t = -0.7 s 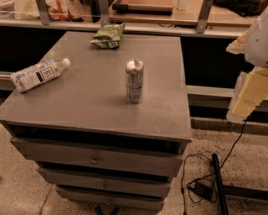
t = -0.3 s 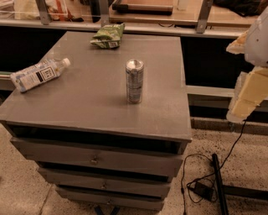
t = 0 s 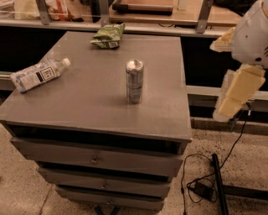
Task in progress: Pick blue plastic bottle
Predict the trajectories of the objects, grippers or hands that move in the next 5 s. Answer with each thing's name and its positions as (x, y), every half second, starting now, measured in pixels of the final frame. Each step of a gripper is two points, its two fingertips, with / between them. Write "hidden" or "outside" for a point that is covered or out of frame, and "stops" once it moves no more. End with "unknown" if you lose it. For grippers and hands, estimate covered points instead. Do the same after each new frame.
robot gripper: (220, 118)/(212, 47) (169, 108)/(162, 33) (118, 102)/(115, 27) (85, 99)/(85, 26) (88, 92)/(86, 25) (92, 84)/(86, 29) (95, 80)/(82, 42) (83, 72)/(69, 37) (71, 68)/(60, 31) (64, 68)/(57, 29) (67, 73)/(62, 36)

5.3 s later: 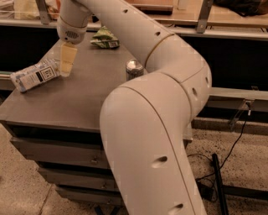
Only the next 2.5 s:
clear plastic bottle with blue label: (40, 75) (40, 75) (40, 75) (43, 74) (54, 71) (76, 51)
robot gripper: (64, 75)/(61, 39) (56, 82)/(51, 47) (51, 87)/(43, 53) (53, 83)/(47, 60) (66, 75)/(63, 60) (86, 57)/(84, 43)

